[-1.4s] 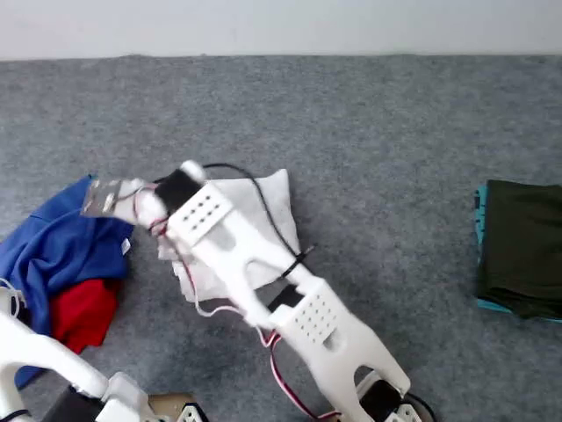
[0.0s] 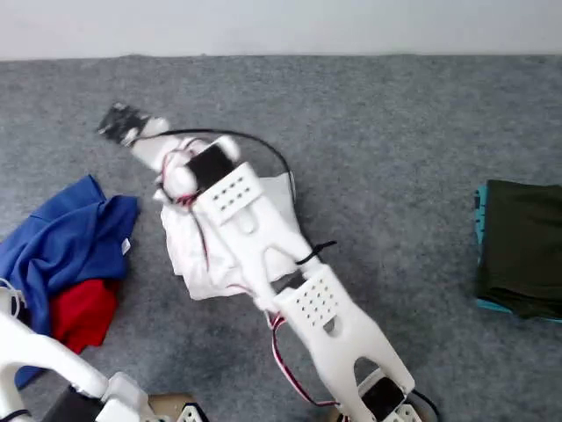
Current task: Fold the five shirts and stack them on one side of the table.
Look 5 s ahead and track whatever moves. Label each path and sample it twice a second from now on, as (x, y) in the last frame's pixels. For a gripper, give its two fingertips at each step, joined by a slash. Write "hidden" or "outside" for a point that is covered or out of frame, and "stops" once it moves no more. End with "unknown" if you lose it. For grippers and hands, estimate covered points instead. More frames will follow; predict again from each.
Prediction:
left gripper: (9, 297)/(19, 309) (9, 297)/(19, 309) (9, 297)/(19, 309) (9, 297)/(19, 309) (9, 297)/(19, 309) (9, 297)/(19, 309) (9, 297)/(19, 309) (9, 297)/(19, 309) (13, 294)/(24, 308) (17, 292)/(29, 308) (18, 292)/(31, 308)
right gripper: (178, 200)/(185, 206) (182, 200)/(189, 205) (185, 199)/(192, 204) (189, 198)/(196, 203) (190, 204)/(197, 209) (190, 211)/(197, 216) (193, 219)/(200, 224) (197, 227)/(204, 232) (203, 227)/(210, 232) (200, 215)/(207, 219) (193, 208)/(201, 213)

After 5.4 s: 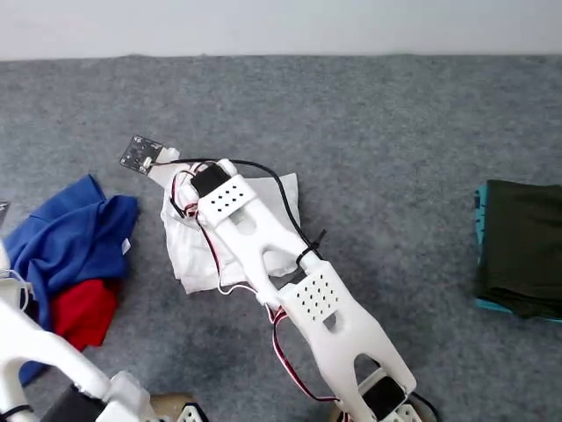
white shirt: (230, 231) (229, 226) (229, 226) (229, 225) (224, 225) (217, 227) (217, 229) (217, 231) (219, 231) (223, 229) (225, 229)
left gripper: (18, 292)/(31, 308) (18, 292)/(31, 308) (23, 295)/(35, 313) (26, 296)/(37, 316) (26, 296)/(37, 316) (26, 296)/(37, 316) (26, 296)/(37, 316) (26, 296)/(37, 316) (60, 277)/(69, 295) (116, 244)/(122, 262) (159, 227)/(164, 247)
right gripper: (192, 216)/(199, 222) (187, 193)/(194, 198) (186, 194)/(194, 199) (184, 206)/(191, 211) (172, 238)/(179, 242) (173, 248)/(180, 253) (211, 218)/(218, 222) (248, 189)/(255, 192) (266, 178)/(273, 181) (269, 179)/(276, 183) (271, 181)/(278, 185)

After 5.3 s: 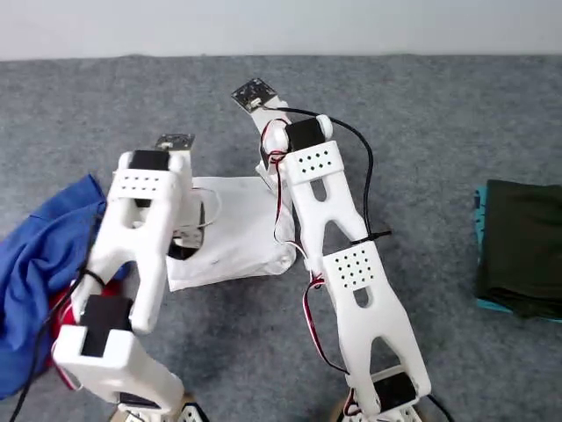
left gripper: (174, 230)/(179, 256) (177, 255)/(181, 281) (167, 239)/(170, 262) (163, 206)/(166, 228) (166, 183)/(171, 204) (170, 183)/(174, 199) (161, 168)/(167, 184) (113, 182)/(118, 198) (55, 205)/(59, 220) (32, 214)/(35, 231) (32, 215)/(35, 233)
right gripper: (271, 183)/(278, 186) (275, 191)/(282, 194) (275, 181)/(282, 186) (271, 181)/(279, 190) (264, 206)/(276, 223) (263, 226)/(273, 245) (260, 213)/(273, 234) (261, 226)/(274, 245) (261, 246)/(275, 264) (252, 246)/(268, 263) (246, 245)/(263, 261)

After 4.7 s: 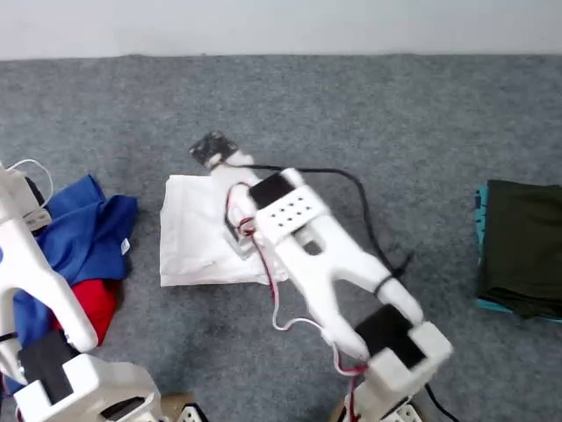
white shirt: (226, 230) (225, 233) (225, 234) (225, 234) (227, 236) (229, 238) (255, 237) (318, 232) (343, 227) (343, 222) (343, 222)
right gripper: (246, 241)/(263, 258) (246, 247)/(263, 263) (251, 248)/(266, 264) (263, 240)/(276, 256) (264, 244)/(274, 257) (263, 250)/(270, 260) (293, 241)/(299, 248) (369, 208)/(376, 213) (388, 187)/(396, 195) (370, 176)/(374, 191) (356, 182)/(339, 202)

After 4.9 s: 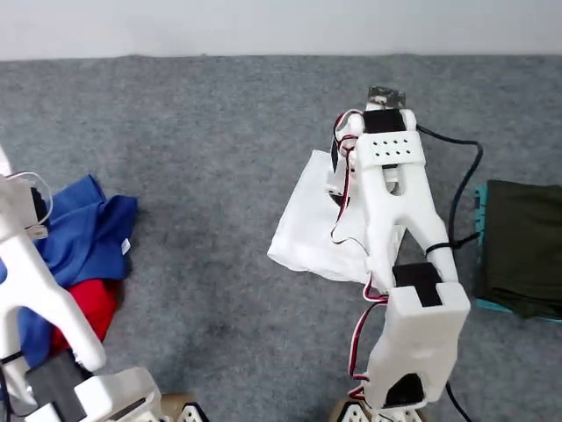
white shirt: (343, 222) (344, 221) (345, 220) (368, 211) (424, 192) (498, 199) (537, 221) (548, 235) (550, 239) stops
left gripper: (29, 224)/(32, 241) (29, 224)/(32, 241) (29, 224)/(32, 241) (29, 224)/(32, 241) (29, 224)/(32, 241) (29, 224)/(32, 241) (33, 228)/(36, 245) (40, 235)/(41, 251) stops
right gripper: (356, 180)/(337, 201) (359, 188)/(344, 203) (362, 196)/(351, 205) (383, 191)/(375, 196) (433, 167)/(425, 171) (515, 182)/(508, 187) (552, 193)/(545, 199) outside outside (543, 224)/(532, 236) (529, 219)/(519, 231)

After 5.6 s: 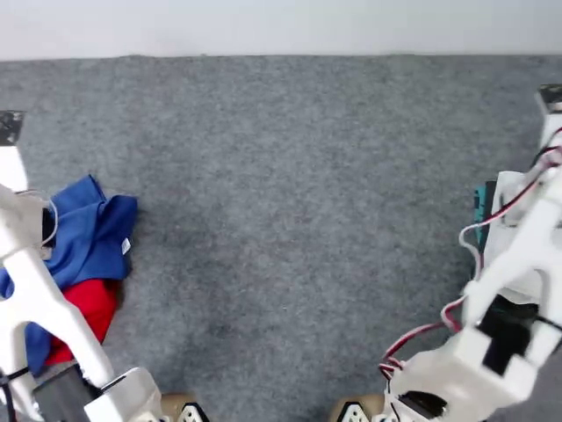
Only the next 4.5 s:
blue shirt: (53, 266) (53, 266) (67, 251) (81, 236) (95, 222) (186, 214) (208, 240) (198, 251) (193, 257) (193, 257)
left gripper: (33, 241)/(34, 258) (22, 273)/(39, 297) (40, 248)/(53, 266) (59, 223)/(68, 235) (77, 198)/(83, 204) (147, 173)/(151, 180) (131, 187)/(135, 198) (117, 220)/(125, 239) (177, 239)/(195, 266) (209, 249)/(227, 283)
right gripper: (523, 209)/(513, 222) (467, 271)/(470, 286) (463, 280)/(465, 294) (458, 289)/(461, 303) (453, 298)/(457, 311) (453, 298)/(457, 311) (444, 296)/(448, 309) (427, 294)/(432, 307) (417, 294)/(422, 307) (414, 300)/(420, 313)

